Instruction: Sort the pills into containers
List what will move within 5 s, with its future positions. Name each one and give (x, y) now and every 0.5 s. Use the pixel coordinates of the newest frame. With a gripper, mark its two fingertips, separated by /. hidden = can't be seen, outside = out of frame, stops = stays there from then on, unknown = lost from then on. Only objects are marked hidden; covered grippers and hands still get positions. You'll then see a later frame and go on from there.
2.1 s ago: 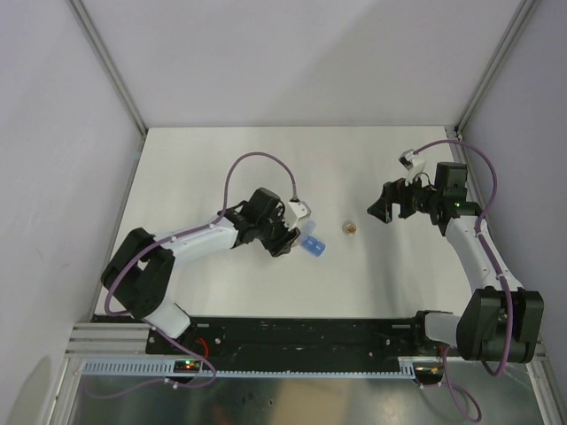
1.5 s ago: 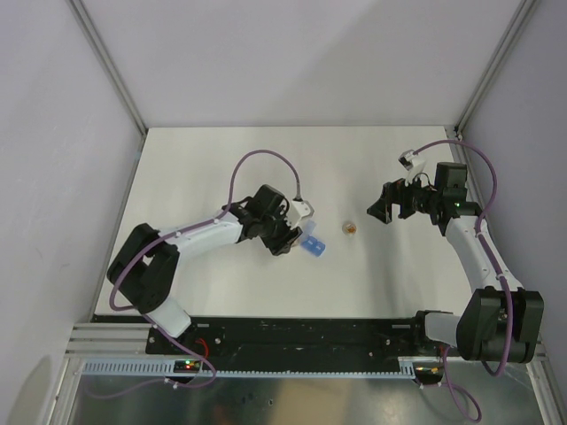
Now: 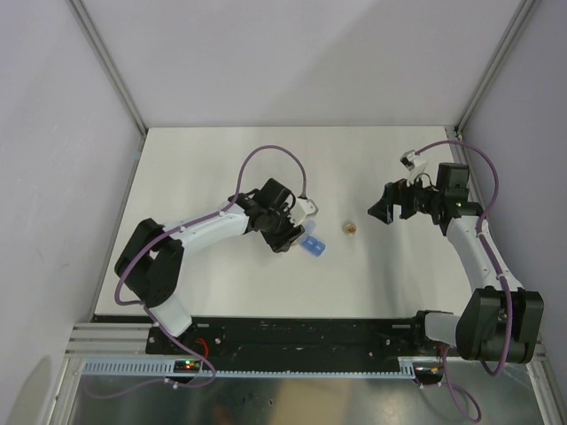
clear pill bottle: (294, 236) (295, 237) (295, 237) (294, 237) (291, 239) (291, 237) (293, 227) (296, 190) (303, 180) (310, 189) (309, 190)
robot's left gripper: (280, 237)/(287, 250) (280, 239)/(287, 252) (279, 238)/(286, 252) (279, 237)/(286, 250) (278, 237)/(285, 251) (278, 237)/(286, 250) (279, 227)/(288, 241) (284, 187)/(296, 204) (295, 183)/(306, 199) (300, 189)/(310, 206) (303, 192)/(313, 208)
robot's right gripper: (369, 210)/(389, 200) (370, 210)/(390, 200) (370, 210)/(390, 200) (370, 210)/(390, 200) (370, 210)/(390, 200) (369, 210)/(389, 200) (367, 211)/(387, 201) (337, 207)/(348, 187) (318, 179)/(330, 161) (313, 174)/(326, 156) (312, 174)/(326, 156)

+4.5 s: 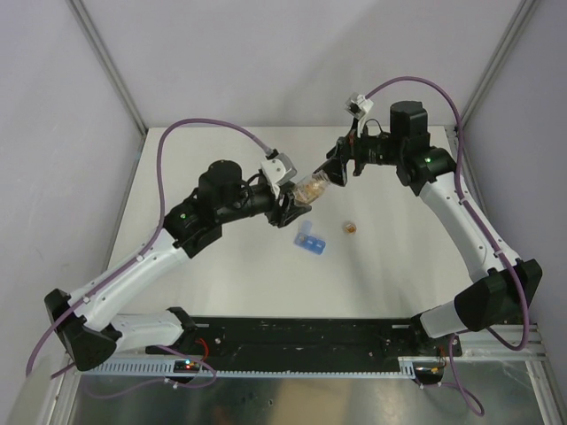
clear pill bottle: (310, 189) (309, 189) (307, 190) (303, 192) (299, 194) (295, 196) (295, 197) (295, 197) (295, 200) (299, 207) (307, 214)
robot's left gripper: (300, 189)/(310, 206) (303, 192)/(313, 208) (298, 193)/(308, 208) (288, 193)/(299, 209) (285, 196)/(296, 212) (285, 198)/(296, 214) (286, 199)/(296, 215) (286, 199)/(296, 215) (285, 198)/(295, 214) (287, 208)/(296, 225) (295, 220)/(301, 237)
robot's right gripper: (312, 174)/(326, 156) (312, 174)/(326, 156) (326, 173)/(343, 156) (345, 212)/(367, 199) (343, 231)/(364, 218) (344, 235)/(363, 223) (344, 233)/(360, 223) (345, 232)/(355, 225) (346, 230)/(355, 224) (347, 195)/(354, 186) (331, 207)/(333, 196)

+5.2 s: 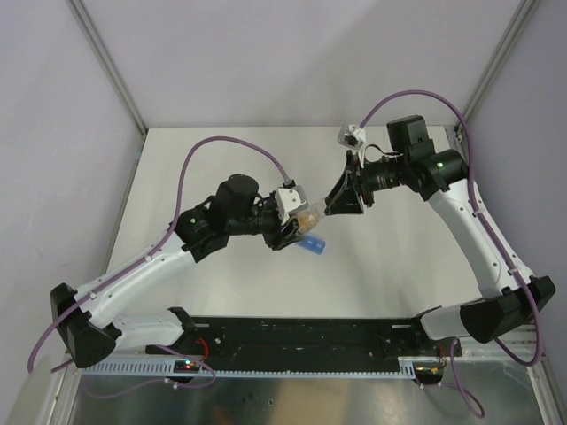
clear pill bottle: (311, 217) (310, 219) (309, 222) (308, 223) hidden hidden hidden (315, 215) (315, 224) (314, 233) (312, 226)
small orange bottle cap: hidden hidden hidden hidden hidden hidden hidden (324, 207) (325, 216) (325, 223) (324, 216)
robot's left gripper: (298, 219)/(305, 237) (300, 220)/(306, 238) (300, 223)/(306, 240) (300, 224)/(305, 242) (297, 219)/(305, 236) (287, 211)/(297, 228) (290, 207)/(300, 223) (296, 211)/(306, 228) (303, 224)/(307, 243) (305, 236)/(307, 254) (303, 233)/(306, 251)
robot's right gripper: (325, 210)/(327, 200) (323, 214)/(323, 204) (321, 216)/(322, 207) (319, 220)/(320, 210) (317, 214)/(318, 206) (310, 205)/(312, 203) (312, 203)/(316, 202) (340, 204)/(345, 191) (336, 238)/(337, 207) (323, 235)/(323, 209) (322, 230)/(322, 217)

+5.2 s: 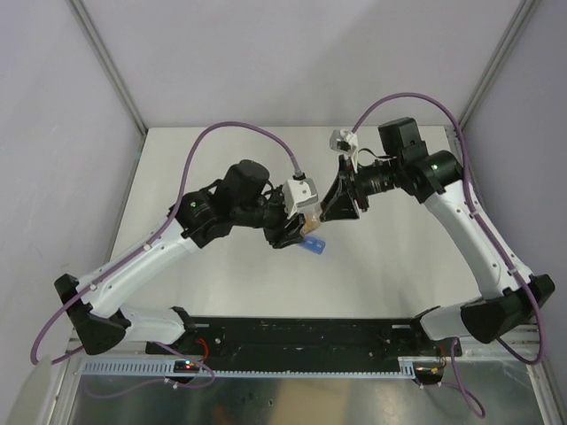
clear pill bottle: (311, 220) hidden hidden hidden (317, 221) (317, 229) (316, 230) (312, 219) hidden hidden (316, 233)
small orange bottle cap: (323, 210) hidden hidden hidden (328, 212) (329, 219) (328, 220) hidden hidden hidden (329, 225)
robot's left gripper: (300, 222)/(306, 239) (282, 209)/(292, 226) (287, 202)/(298, 218) (294, 203)/(304, 221) (306, 226)/(310, 244) (309, 234)/(311, 252) (309, 234)/(312, 251) (299, 219)/(307, 236) (292, 209)/(302, 226) (295, 205)/(305, 223) (305, 233)/(308, 251)
robot's right gripper: (320, 218)/(320, 207) (307, 205)/(309, 204) (320, 199)/(325, 195) (348, 209)/(355, 189) (338, 231)/(342, 200) (328, 235)/(328, 211) (326, 232)/(325, 219) (319, 215)/(320, 208) (312, 206)/(315, 205) (339, 208)/(344, 194) (336, 232)/(337, 203)

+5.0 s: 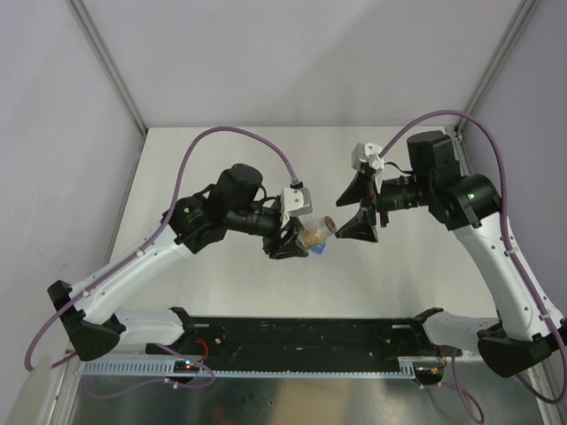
clear pill bottle: (316, 233) (318, 235) (315, 229) hidden hidden hidden hidden hidden hidden (335, 196) (356, 200)
robot's left gripper: (305, 234)/(308, 253) (309, 237)/(311, 255) (305, 231)/(309, 248) (295, 213)/(305, 230) (290, 211)/(300, 227) (293, 208)/(303, 224) (295, 208)/(305, 225) (296, 208)/(306, 225) (298, 206)/(309, 226) (293, 199)/(312, 231) (264, 187)/(288, 216)
robot's right gripper: (336, 233)/(337, 203) (331, 236)/(329, 213) (326, 227)/(326, 215) (318, 204)/(318, 198) (313, 201)/(315, 198) (318, 206)/(324, 196) (312, 216)/(317, 204) (312, 215)/(315, 208) (315, 214)/(318, 207) (332, 202)/(337, 194) (357, 203)/(369, 196)

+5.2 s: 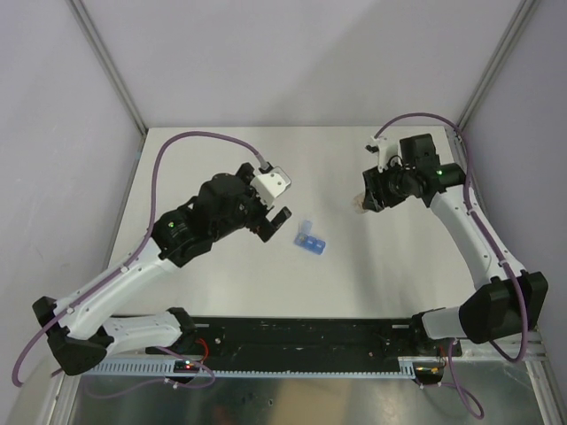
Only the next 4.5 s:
clear pill bottle: (363, 202) (377, 213) (373, 216) (369, 214) stops
robot's left gripper: (259, 188)/(283, 216) (249, 189)/(274, 215) (248, 188)/(273, 214) (248, 191)/(273, 216) (247, 193)/(271, 218) (236, 188)/(262, 210) (225, 185)/(253, 204) stops
robot's right gripper: (365, 205)/(379, 198) (375, 214)/(389, 208) (369, 221)/(382, 215) (366, 215)/(379, 209) (361, 209)/(383, 198) (338, 215)/(356, 198) (320, 245)/(333, 226) (317, 253)/(328, 234) (315, 255)/(325, 238) (316, 254)/(323, 241)

